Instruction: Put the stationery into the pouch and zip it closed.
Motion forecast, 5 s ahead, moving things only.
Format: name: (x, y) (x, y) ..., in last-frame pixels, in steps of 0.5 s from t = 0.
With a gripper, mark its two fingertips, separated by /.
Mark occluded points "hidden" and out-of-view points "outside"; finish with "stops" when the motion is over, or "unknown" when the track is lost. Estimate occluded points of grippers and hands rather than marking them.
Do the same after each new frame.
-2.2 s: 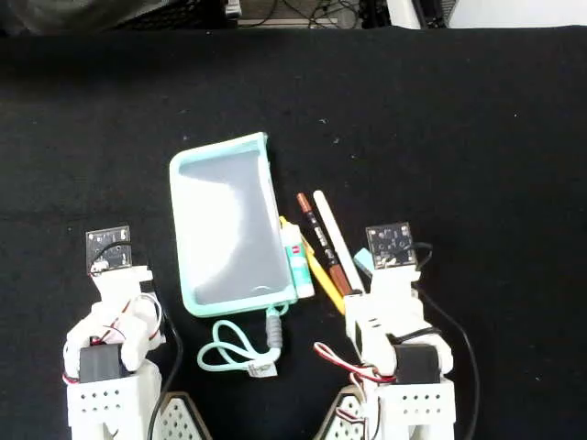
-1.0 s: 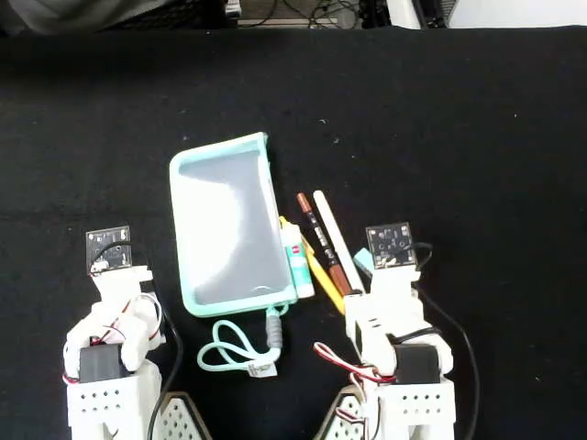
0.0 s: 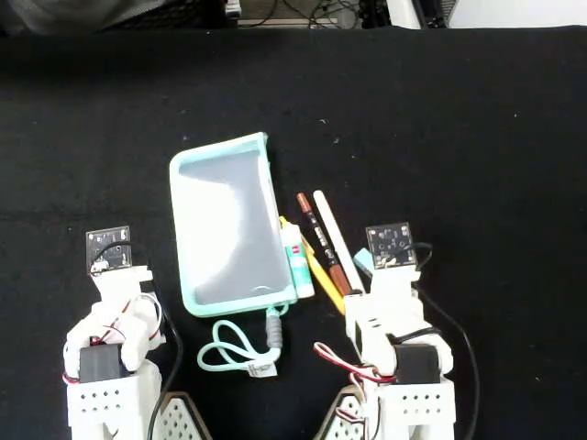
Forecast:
right gripper: (375, 293)/(386, 291) (375, 293)/(386, 291) (360, 297)/(373, 292) (297, 309)/(321, 293) (288, 303)/(323, 283) (294, 297)/(329, 275) (300, 269)/(335, 247) (303, 243)/(341, 217) (297, 268)/(330, 245) (279, 289)/(311, 266) (259, 307)/(290, 281)

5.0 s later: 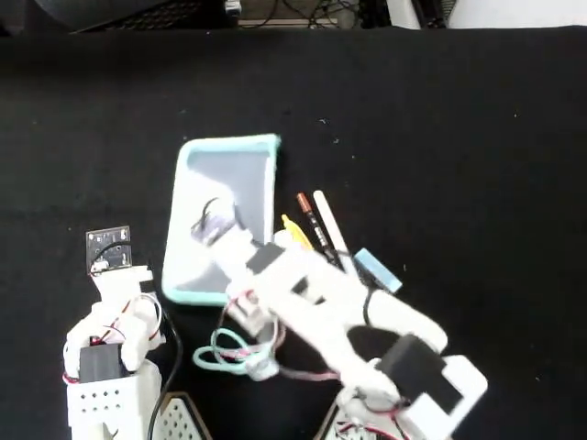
translucent mint zipper pouch: (221, 222) (225, 210) (221, 213) (221, 213) (221, 212) (221, 212) (221, 212) (221, 212) (220, 209) (218, 204) (215, 196)
left gripper: (116, 295)/(127, 293) (116, 295)/(127, 293) (116, 295)/(127, 293) (116, 295)/(127, 293) (116, 295)/(127, 293) (116, 295)/(127, 293) (116, 295)/(127, 293) (116, 295)/(127, 293) (116, 295)/(127, 293) (116, 295)/(127, 293) (109, 263)/(121, 261)
right gripper: (259, 307)/(290, 281) (259, 300)/(291, 273) (261, 319)/(292, 293) (272, 331)/(300, 305) (276, 311)/(306, 287) (254, 306)/(284, 278) (247, 312)/(274, 283) (258, 318)/(273, 302) (270, 310)/(280, 301) (282, 292)/(290, 285) (275, 280)/(283, 272)

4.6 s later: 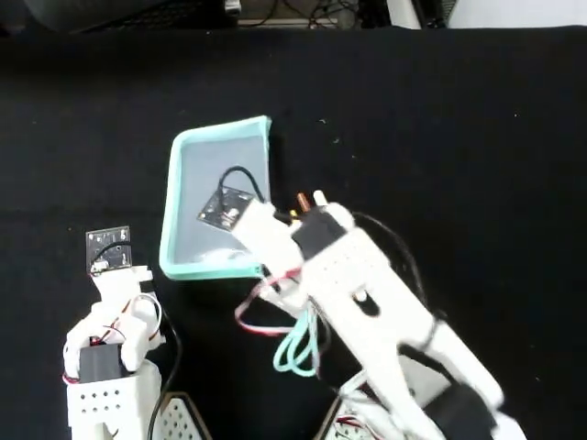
translucent mint zipper pouch: (217, 203) (214, 194) (218, 196) (222, 188) (222, 175) (208, 175) (191, 179) (177, 183) (174, 184) (168, 186) (162, 189)
left gripper: (116, 295)/(127, 293) (107, 255)/(120, 253) (100, 184)/(115, 181) (157, 187)/(176, 189) (169, 197)/(217, 207) (144, 197)/(199, 203) (112, 197)/(169, 195) (89, 191)/(147, 185) (97, 166)/(163, 172) (106, 173)/(151, 178) (116, 179)/(138, 183)
right gripper: (284, 289)/(293, 281) (272, 277)/(280, 269) (262, 260)/(270, 251) (233, 214)/(240, 206) (224, 179)/(231, 170) (213, 182)/(220, 174) (200, 195)/(206, 186) (190, 206)/(195, 196) (190, 212)/(194, 203) (194, 209)/(199, 200) (198, 206)/(204, 197)

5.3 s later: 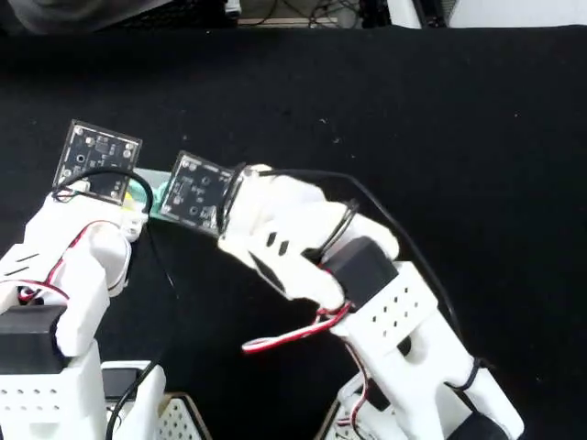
translucent mint zipper pouch: (158, 190) (207, 194) (205, 192) (185, 209) stops
left gripper: (121, 183)/(130, 186) (159, 197)/(170, 201) (130, 200)/(142, 203) (103, 212)/(113, 214) (105, 214)/(116, 216) stops
right gripper: (201, 204)/(206, 195) (270, 189)/(278, 181) (268, 188)/(277, 181) (305, 169)/(315, 163) (274, 168)/(284, 161) (226, 177)/(238, 164) (193, 187)/(209, 167) (184, 176)/(207, 152) (191, 162)/(221, 140) (170, 187)/(194, 164) (186, 201)/(200, 186)

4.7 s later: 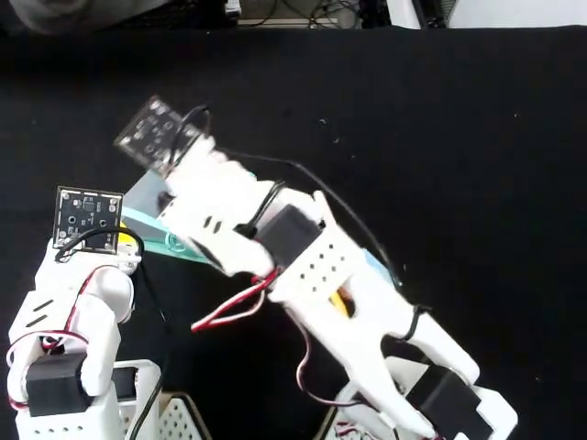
translucent mint zipper pouch: (182, 211) (182, 212) (182, 211) (183, 210) (184, 209) (183, 207) (183, 206) (191, 205) (190, 195) (191, 188) (192, 187)
right gripper: (160, 193)/(183, 170) (203, 205)/(211, 197) (233, 227)/(239, 218) (234, 245)/(240, 235) (233, 267)/(243, 244) (220, 288)/(240, 220) (208, 275)/(225, 212) (209, 274)/(215, 262) (256, 223)/(264, 214) (287, 190)/(296, 183) (292, 188)/(301, 181)

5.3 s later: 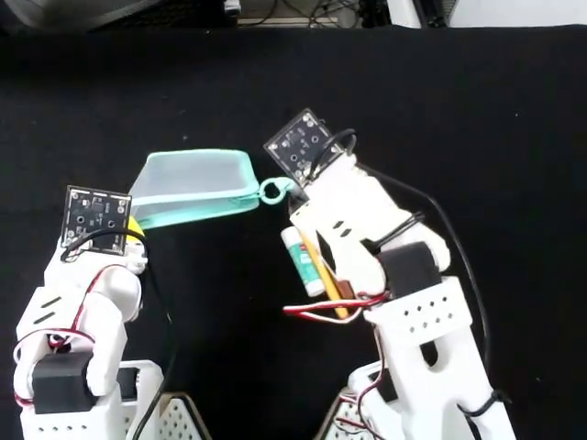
translucent mint zipper pouch: (193, 187) (189, 197) (185, 207) (164, 193) (143, 180) (157, 181) (160, 190) (153, 222) (147, 230) (139, 232) (139, 232)
left gripper: (118, 214)/(128, 215) (115, 214)/(125, 216) (111, 214)/(121, 216) (98, 208)/(108, 209) (85, 202)/(95, 202) (105, 207)/(116, 208) (105, 206)/(120, 209) (91, 211)/(123, 220) (84, 239)/(112, 247) (80, 274)/(98, 279) (86, 293)/(98, 296)
right gripper: (294, 188)/(304, 181) (300, 233)/(319, 214) (305, 278)/(335, 247) (301, 266)/(330, 240) (297, 254)/(326, 233) (296, 268)/(326, 246) (296, 268)/(326, 246) (296, 268)/(326, 246) (295, 262)/(324, 240) (293, 256)/(323, 234) (293, 251)/(322, 230)

